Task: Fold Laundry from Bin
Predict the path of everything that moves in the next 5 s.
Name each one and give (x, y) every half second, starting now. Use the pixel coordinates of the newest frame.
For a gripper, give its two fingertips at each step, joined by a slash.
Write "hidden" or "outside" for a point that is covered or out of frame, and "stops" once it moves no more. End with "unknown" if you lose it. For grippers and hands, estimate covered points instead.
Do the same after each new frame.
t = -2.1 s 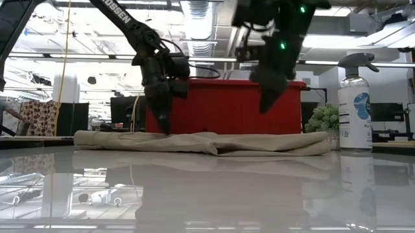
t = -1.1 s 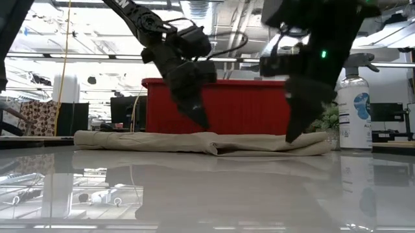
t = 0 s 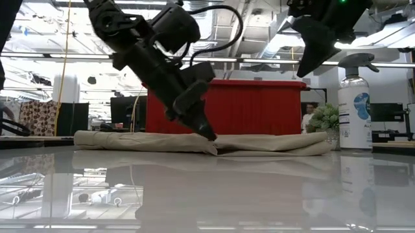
khaki pants: (204, 143) (204, 144) (228, 147) stops
robot's left gripper: (214, 140)/(214, 140) (204, 148)/(204, 148) (250, 101)/(250, 101) (241, 54)/(241, 54) (186, 95)/(186, 95) (169, 65)/(169, 65) (140, 59)/(140, 59) (123, 63)/(123, 63) (108, 58)/(108, 50) (85, 106)/(100, 94) (60, 126)/(84, 116)
robot's right gripper: (299, 77)/(300, 77) (298, 75)/(299, 75) (303, 69)/(303, 69) (314, 69)/(314, 69) (286, 86)/(286, 86) (217, 106)/(218, 106) (180, 121)/(180, 121) (180, 146)/(180, 146) (185, 58)/(188, 60) (266, 20)/(269, 31) (286, 33)/(288, 42)

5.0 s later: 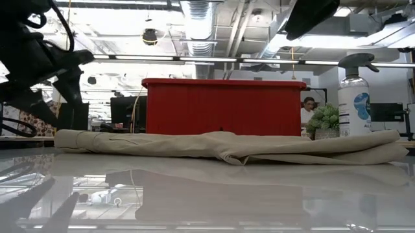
khaki pants: (228, 147) (228, 147) (228, 147) (228, 147) (229, 147) (230, 147) (232, 147) (243, 146) (254, 144) (254, 136) (242, 130)
robot's left gripper: (60, 126)/(84, 116) (66, 133)/(95, 113) (96, 144)/(121, 118) (81, 152)/(109, 130) (91, 148)/(113, 131) (99, 145)/(100, 145) (105, 141)/(106, 140) (118, 132)/(118, 131) (148, 110)/(149, 109) (178, 71)/(178, 69) (186, 55)/(187, 54)
robot's right gripper: (286, 33)/(288, 42) (282, 31)/(285, 41) (283, 31)/(285, 41) (281, 30)/(284, 41) (277, 29)/(282, 41) (248, 30)/(257, 40) (233, 91)/(233, 91) (212, 138)/(212, 138) (213, 156)/(213, 156) (216, 160)/(216, 160) (204, 161)/(204, 161)

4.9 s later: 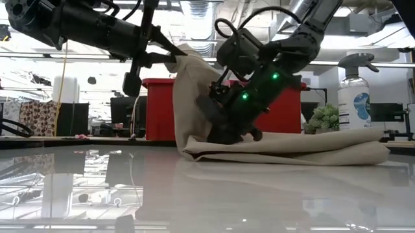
khaki pants: (248, 131) (218, 127) (244, 128) (267, 133) (264, 133) (248, 132) (232, 132) (219, 131) (202, 130) (186, 128) (191, 131)
robot's left gripper: (186, 57)/(186, 55) (186, 55)/(186, 54) (187, 53)/(187, 52) (187, 56)/(187, 55) (188, 54)/(188, 53) (186, 40)/(186, 38) (177, 52)/(177, 51) (178, 53)/(178, 52) (176, 51)/(176, 50) (179, 64)/(179, 62) (194, 86)/(195, 85)
robot's right gripper: (210, 160)/(210, 160) (178, 153)/(178, 153) (212, 116)/(212, 116) (242, 116)/(243, 116) (248, 148)/(248, 148) (176, 159)/(176, 159) (187, 122)/(187, 122) (283, 136)/(283, 136) (263, 170)/(263, 170) (247, 166)/(247, 166) (244, 162)/(244, 162)

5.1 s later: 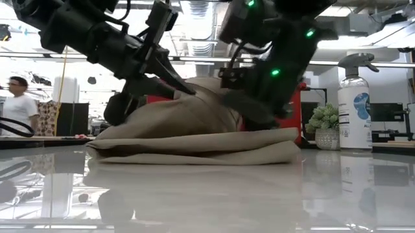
khaki pants: (193, 133) (204, 131) (220, 139) (220, 141) (220, 142) (220, 144) (223, 141) (226, 143) (229, 146) stops
robot's left gripper: (192, 96)/(193, 95) (203, 84)/(205, 80) (210, 75)/(218, 49) (187, 78)/(197, 51) (186, 80)/(196, 52) (185, 80)/(196, 53) (181, 87)/(192, 62) (179, 91)/(190, 67) (174, 94)/(183, 68) (122, 90)/(111, 54) (138, 101)/(132, 76)
robot's right gripper: (247, 155)/(247, 155) (245, 121)/(246, 121) (267, 77)/(267, 77) (262, 89)/(270, 93) (254, 123)/(271, 125) (254, 126)/(269, 128) (257, 108)/(257, 108) (298, 117)/(305, 117) (326, 47)/(323, 62) (309, 113)/(301, 111) (296, 126)/(284, 117)

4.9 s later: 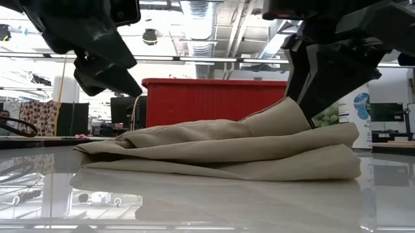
khaki pants: (230, 147) (230, 147) (224, 145) (218, 142) (225, 148) (236, 156) (240, 159) (240, 159) (232, 169) stops
robot's left gripper: (137, 94)/(130, 68) (149, 129)/(145, 108) (153, 127)/(151, 105) (169, 91)/(169, 68) (177, 65)/(177, 65) (174, 72)/(174, 72) (175, 74)/(175, 74) (180, 66)/(180, 66) (181, 65)/(181, 65) (186, 44)/(186, 44) (210, 138)/(210, 138)
robot's right gripper: (294, 124)/(283, 115) (302, 136)/(288, 125) (298, 156)/(285, 142) (278, 119)/(277, 119) (255, 47)/(255, 47) (334, 152)/(331, 151) (413, 28)/(357, 54) (286, 31)/(286, 32) (346, 173)/(346, 173) (370, 176)/(369, 176) (395, 179)/(394, 179)

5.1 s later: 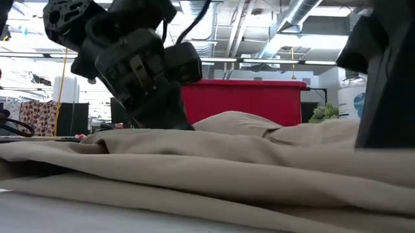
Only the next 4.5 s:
khaki pants: (230, 170) (230, 162) (195, 156) (135, 151) (109, 147) (91, 144) (95, 142) (97, 139) (94, 136) (94, 138)
robot's left gripper: (203, 159)/(203, 159) (195, 172)/(195, 172) (187, 123)/(187, 123) (151, 44)/(151, 44) (128, 3)/(128, 3) outside outside outside outside outside
robot's right gripper: (388, 157)/(387, 157) (392, 104)/(393, 104) (355, 158)/(356, 158) (268, 161)/(268, 161) (191, 122)/(191, 122) (174, 77)/(174, 77) (160, 158)/(160, 158) (161, 144)/(161, 144) (161, 107)/(161, 107) (150, 128)/(150, 128)

